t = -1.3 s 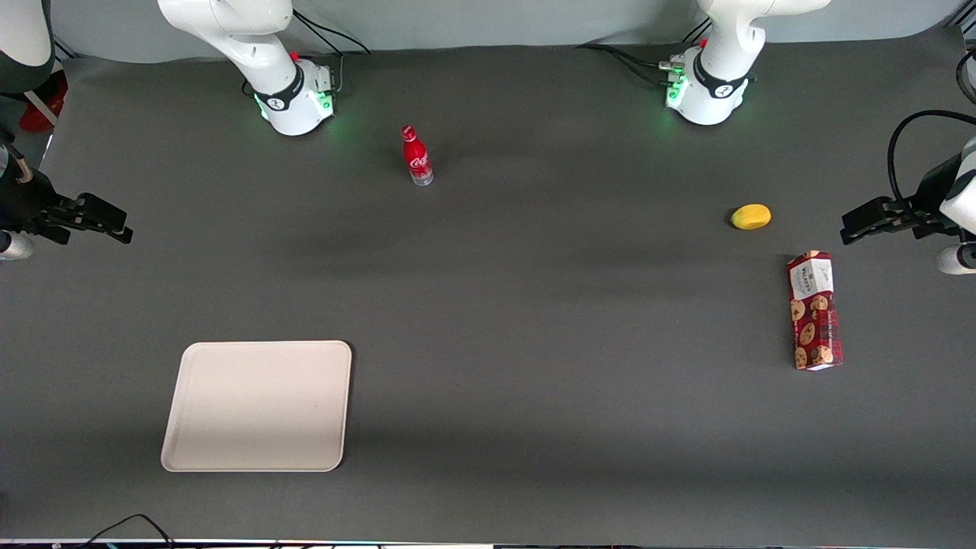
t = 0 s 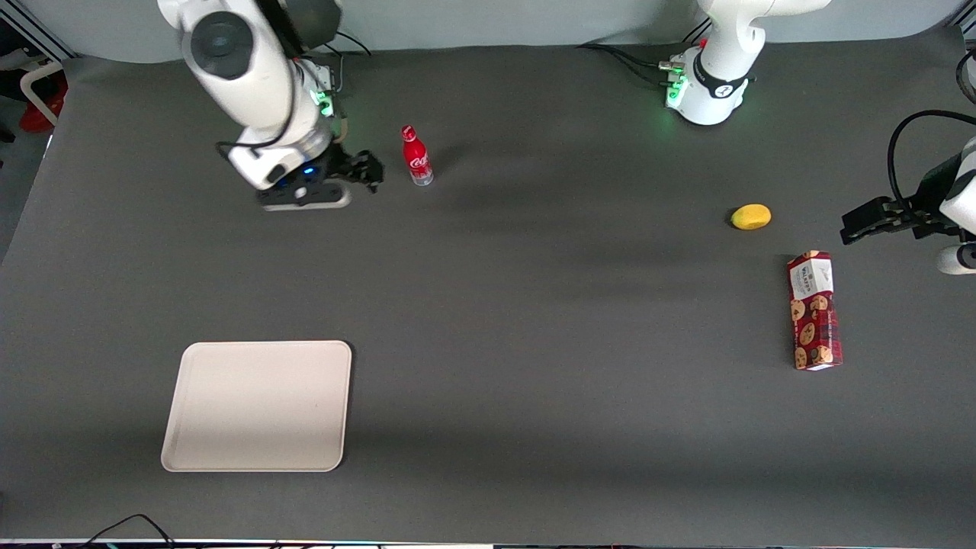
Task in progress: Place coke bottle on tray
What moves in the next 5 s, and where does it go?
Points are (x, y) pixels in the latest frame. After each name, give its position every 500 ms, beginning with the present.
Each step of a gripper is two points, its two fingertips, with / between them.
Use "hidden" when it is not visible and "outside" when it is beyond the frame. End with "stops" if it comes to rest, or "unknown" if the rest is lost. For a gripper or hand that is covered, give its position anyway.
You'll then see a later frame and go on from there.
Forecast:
red coke bottle: (416, 157) (416, 157) (416, 157) (416, 157) (416, 157) (417, 157) (421, 154) (375, 181) (323, 211) (212, 270) (132, 331)
gripper: (324, 191)/(373, 189) (382, 146)/(427, 143) (391, 138)/(432, 135) (388, 144)/(428, 142) (392, 141)/(431, 139) (398, 144)/(422, 142) (407, 142)/(420, 141) (381, 149)/(396, 147) (308, 187)/(325, 185) (183, 256)/(202, 251) (84, 325)/(102, 316)

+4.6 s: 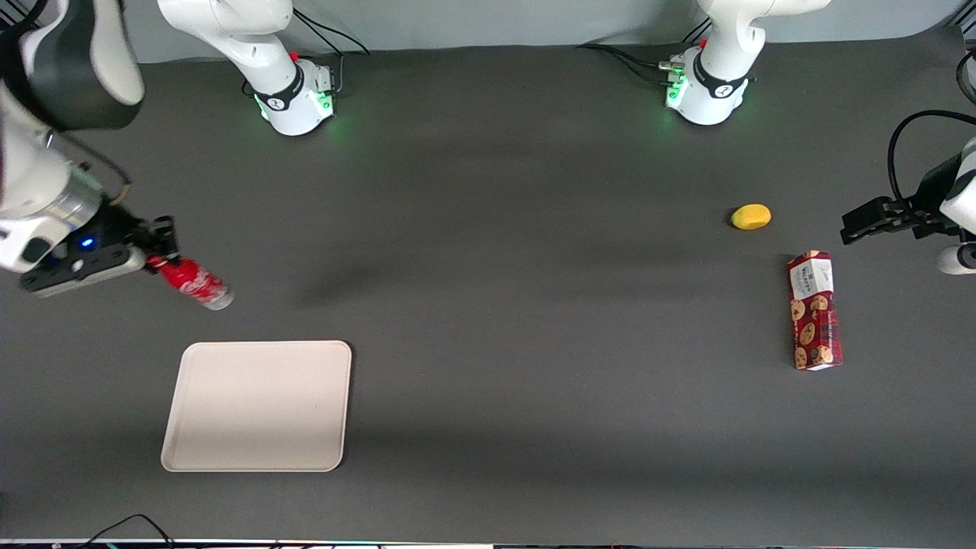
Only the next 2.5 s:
red coke bottle: (192, 281) (120, 341) (144, 384) (172, 400) stops
gripper: (160, 268)/(179, 262) (79, 336)/(97, 326) (109, 387)/(126, 376) (136, 400)/(151, 390) (118, 411)/(160, 385) (78, 376)/(130, 359)

